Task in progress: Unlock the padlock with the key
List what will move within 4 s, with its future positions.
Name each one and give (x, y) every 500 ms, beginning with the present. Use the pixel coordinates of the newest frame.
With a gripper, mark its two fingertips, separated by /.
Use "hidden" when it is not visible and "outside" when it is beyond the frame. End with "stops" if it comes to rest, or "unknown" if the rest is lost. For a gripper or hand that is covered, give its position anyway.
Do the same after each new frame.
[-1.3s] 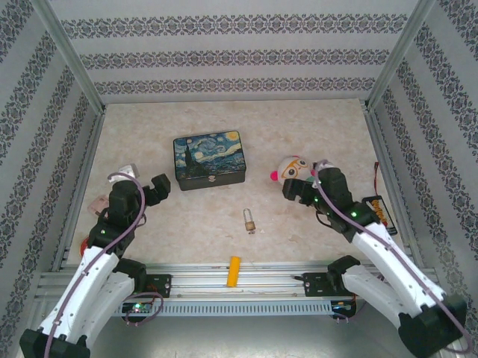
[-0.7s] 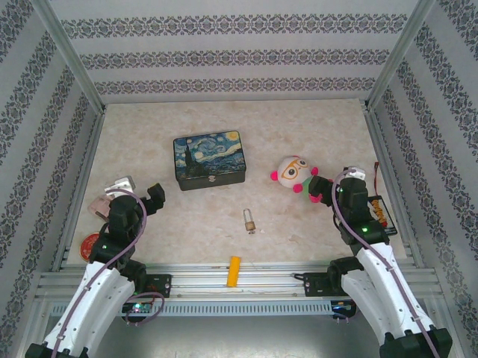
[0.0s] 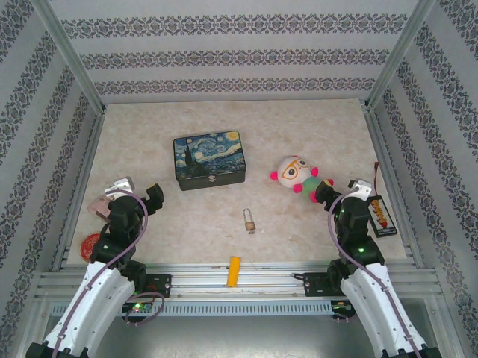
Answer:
robot's left gripper: (127, 195)/(153, 186) (123, 192)/(151, 184) (123, 178)/(150, 173) (131, 173)/(157, 169) (145, 167)/(169, 168) stops
robot's right gripper: (326, 182)/(352, 192) (326, 180)/(353, 188) (322, 173)/(351, 178) (316, 169)/(344, 171) (321, 161)/(348, 164) (315, 168)/(342, 170) (314, 161)/(340, 164) (306, 162)/(331, 161) (306, 162)/(331, 161)

